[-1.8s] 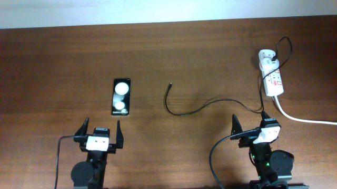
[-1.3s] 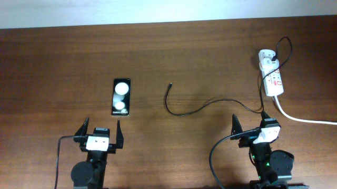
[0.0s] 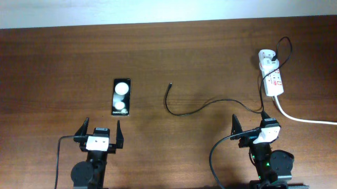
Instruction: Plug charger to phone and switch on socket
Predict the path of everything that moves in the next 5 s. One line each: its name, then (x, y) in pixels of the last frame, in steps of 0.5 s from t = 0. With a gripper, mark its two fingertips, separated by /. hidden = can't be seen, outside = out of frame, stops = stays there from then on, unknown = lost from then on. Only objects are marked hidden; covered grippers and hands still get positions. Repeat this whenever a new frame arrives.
robot's left gripper: (88, 119)/(117, 121) (88, 119)/(117, 121) (89, 119)/(118, 121) (89, 117)/(117, 119) (96, 90)/(123, 96) (107, 80)/(132, 87) (107, 69)/(133, 70) (114, 78)/(138, 77) (111, 88)/(135, 84) (112, 95)/(135, 93) (109, 102)/(131, 99)

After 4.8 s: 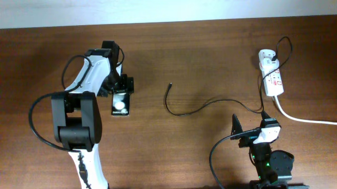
black smartphone: (121, 97) (121, 97) (122, 97) (123, 97) (124, 96) (124, 96) (125, 94) (126, 94) (126, 93) (127, 92) (140, 89)
robot's left gripper: (108, 96)/(130, 94) (110, 101)/(132, 99) (110, 102)/(131, 99) (115, 102)/(135, 100) (116, 101)/(135, 98) (117, 100)/(136, 97) (117, 98)/(137, 95) (118, 98)/(135, 96) (119, 103)/(136, 101) (118, 94)/(135, 92) (135, 91)/(150, 88)

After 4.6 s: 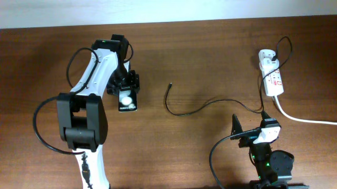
black smartphone: (127, 91) (143, 88) (156, 84) (164, 80) (167, 80) (167, 81) (168, 82) (163, 81) (156, 79) (153, 78) (153, 78)
robot's left gripper: (120, 95)/(137, 92) (138, 90)/(153, 87) (152, 87)/(164, 83) (161, 84)/(169, 77) (165, 84)/(171, 74) (165, 87)/(171, 73) (165, 89)/(171, 73) (165, 91)/(170, 71) (151, 85)/(155, 65) stops

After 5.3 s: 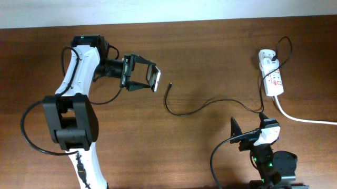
black smartphone: (153, 78) (153, 78) (153, 78) (153, 79) (153, 79) (156, 82) (156, 86) (149, 90) (145, 90) stops
robot's left gripper: (151, 85)/(155, 65) (151, 85)/(155, 65) (151, 85)/(155, 65) (151, 86)/(155, 66) (151, 86)/(155, 66) (151, 89)/(156, 69) (155, 94)/(163, 78) (144, 97)/(153, 82) stops
robot's right gripper: (233, 118)/(259, 113) (234, 117)/(261, 112) (231, 117)/(257, 112) (230, 118)/(256, 113) (224, 101)/(248, 98) (211, 97)/(228, 97) (202, 94)/(216, 98) (178, 92)/(192, 98) (157, 92)/(167, 97) (152, 90)/(159, 95) (150, 90)/(158, 94)

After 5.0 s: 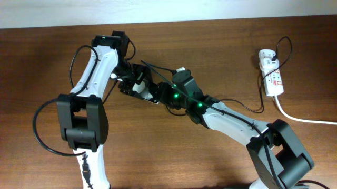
black smartphone: (145, 90) (148, 91) (147, 97) (148, 97) (153, 93) (162, 88) (173, 82) (184, 75) (187, 69) (188, 63) (189, 57)
robot's left gripper: (143, 98)/(151, 83) (147, 99)/(156, 84) (151, 89)/(152, 88) (151, 89)/(153, 87) (153, 86)/(156, 83) (154, 84)/(170, 69) (161, 77)/(175, 66) (162, 71)/(171, 57) (150, 63)/(159, 48) stops
robot's right gripper: (150, 90)/(158, 94) (153, 90)/(157, 92) (152, 94)/(152, 94) (154, 93)/(154, 93) (157, 90)/(158, 90) (170, 87)/(170, 88) (176, 82)/(177, 82) (192, 74)/(192, 74) (196, 70)/(196, 70) (199, 61)/(199, 61) (205, 55)/(205, 55)

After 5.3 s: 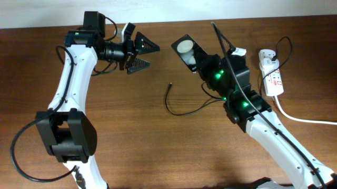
black smartphone: (189, 54) (186, 49) (185, 47) (185, 46) (177, 51) (170, 53) (167, 54) stops
robot's left gripper: (149, 63)/(158, 48) (149, 62)/(158, 47) (149, 59)/(158, 43) (151, 59)/(158, 42) (150, 53)/(157, 35) (156, 55)/(158, 34) (157, 55)/(158, 34) (162, 52)/(163, 41) (165, 50)/(166, 46) stops
robot's right gripper: (198, 55)/(198, 56) (195, 52)/(195, 52) (193, 50)/(193, 50) (193, 49)/(193, 50) (185, 54)/(185, 55) (182, 54)/(182, 54) (174, 63)/(174, 63) (170, 61)/(170, 62) stops

